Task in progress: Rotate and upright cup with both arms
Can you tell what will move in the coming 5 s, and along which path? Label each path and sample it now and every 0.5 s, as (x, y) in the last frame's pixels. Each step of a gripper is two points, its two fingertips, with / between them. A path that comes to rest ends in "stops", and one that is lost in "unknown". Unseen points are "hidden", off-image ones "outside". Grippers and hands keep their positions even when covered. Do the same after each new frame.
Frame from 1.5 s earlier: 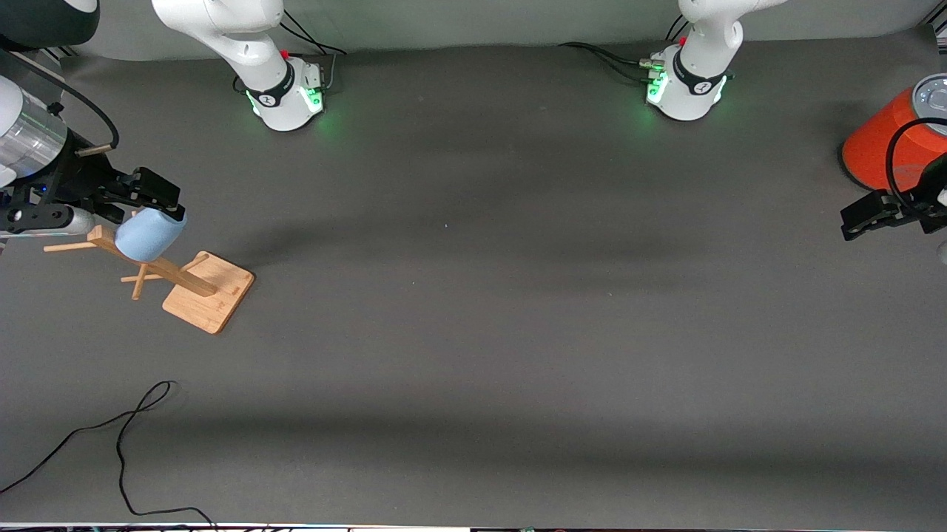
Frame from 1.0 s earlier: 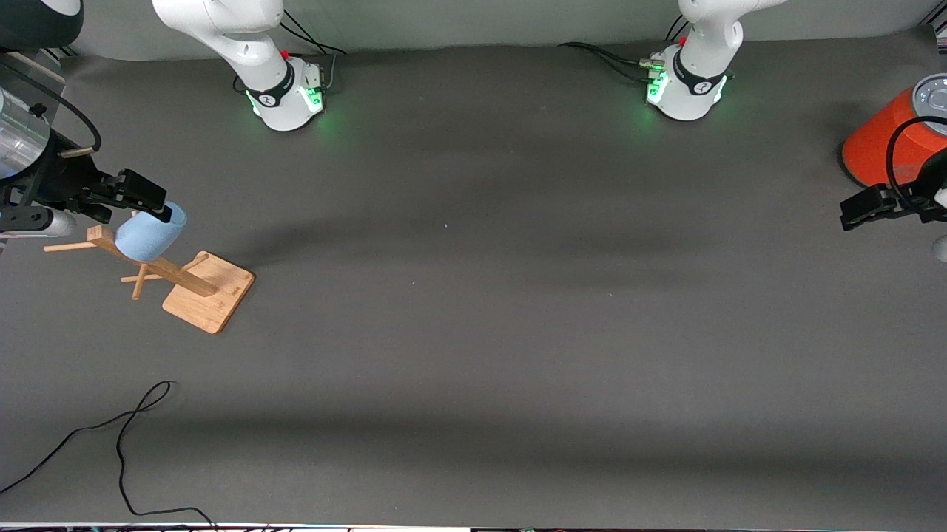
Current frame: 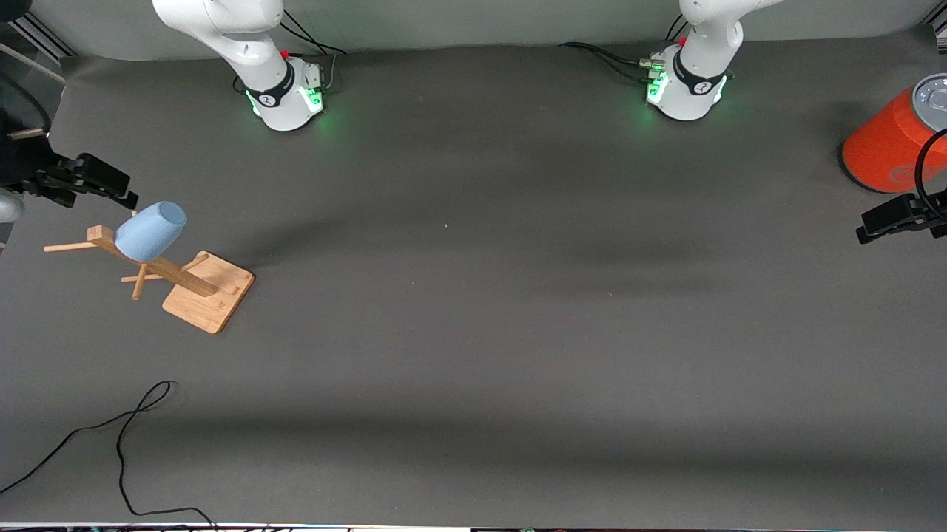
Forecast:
light blue cup: (151, 232) (151, 232) (151, 232) (151, 232) (151, 232) (152, 232) (149, 227) (185, 207) (295, 199) (419, 245) (492, 271)
robot's left gripper: (862, 238)/(931, 232) (863, 238)/(932, 235) (873, 231)/(945, 228) (888, 220)/outside (884, 222)/outside (889, 223)/outside (889, 222)/outside (888, 222)/outside (892, 224)/outside (903, 218)/outside (883, 219)/outside
robot's right gripper: (75, 201)/(132, 203) (59, 186)/(109, 200) (78, 177)/(93, 222) (102, 188)/(117, 235) (144, 188)/(163, 232) (159, 203)/(177, 245) (163, 204)/(177, 237) (187, 183)/(202, 219) (304, 159)/(327, 192) (420, 219)/(450, 240) (476, 255)/(508, 258)

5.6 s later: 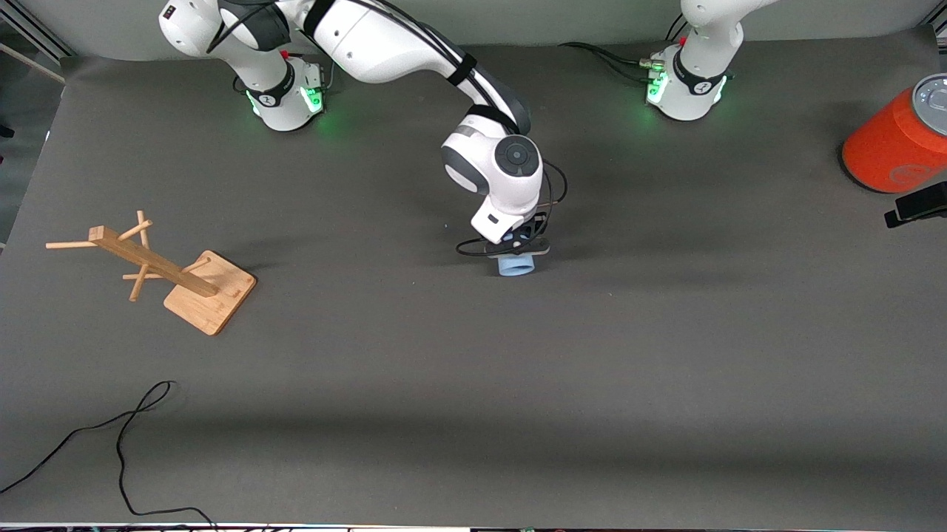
light blue cup: (513, 251) (513, 252) (512, 252) (512, 253) (512, 253) (512, 253) (512, 253) (510, 254) (506, 256) (504, 257) (502, 268)
robot's left gripper: (890, 222)/outside (881, 224)/(944, 222) (864, 226)/(924, 223) (747, 242)/(799, 224) (621, 269)/(660, 238) (553, 285)/(581, 254) (526, 287)/(552, 256) (517, 274)/(535, 252) (522, 255)/(524, 253) (527, 258)/(529, 256) (524, 270)/(526, 269)
robot's right gripper: (495, 240)/(524, 238) (487, 242)/(526, 240) (408, 208)/(457, 213) (190, 198)/(240, 204) (101, 193)/(150, 198) (104, 200)/(155, 204) (107, 201)/(158, 205) (104, 199)/(155, 204) (56, 188)/(109, 195) (51, 196)/(108, 202) (50, 201)/(107, 207)

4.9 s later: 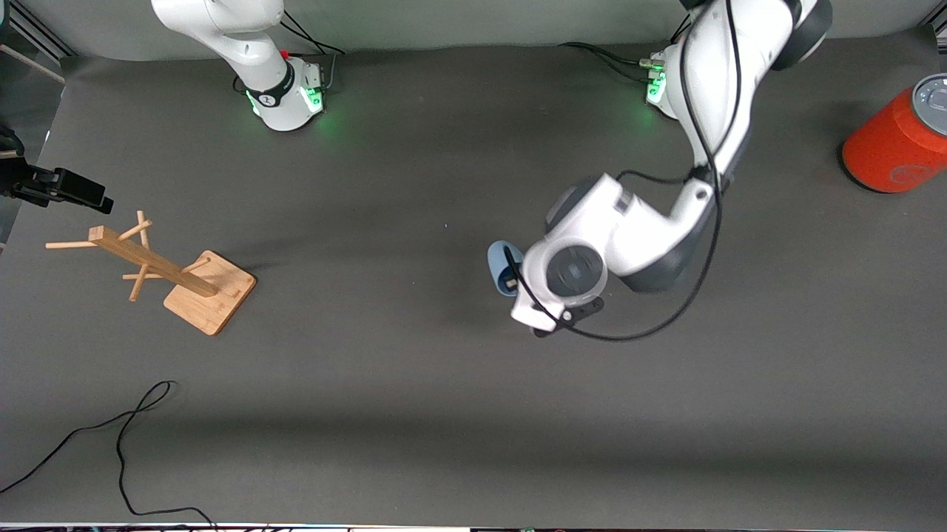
robot's left gripper: (529, 270)/(531, 269) (506, 266)/(508, 265) (504, 260)/(506, 259) (504, 254)/(507, 253) (504, 258)/(513, 253) (476, 262)/(512, 244) (499, 284)/(548, 267) (655, 302)/(716, 295) (762, 249)/(830, 247) (779, 216)/(844, 217) (798, 196)/(863, 196)
robot's right gripper: (51, 201)/(108, 207) (48, 201)/(105, 207) (43, 196)/(101, 204) (41, 188)/(98, 196) (37, 187)/(94, 196) (37, 187)/(93, 196) (31, 188)/(87, 198) (29, 189)/(85, 199) (30, 192)/(85, 201) (58, 203)/(111, 205) (111, 208)/(164, 204)

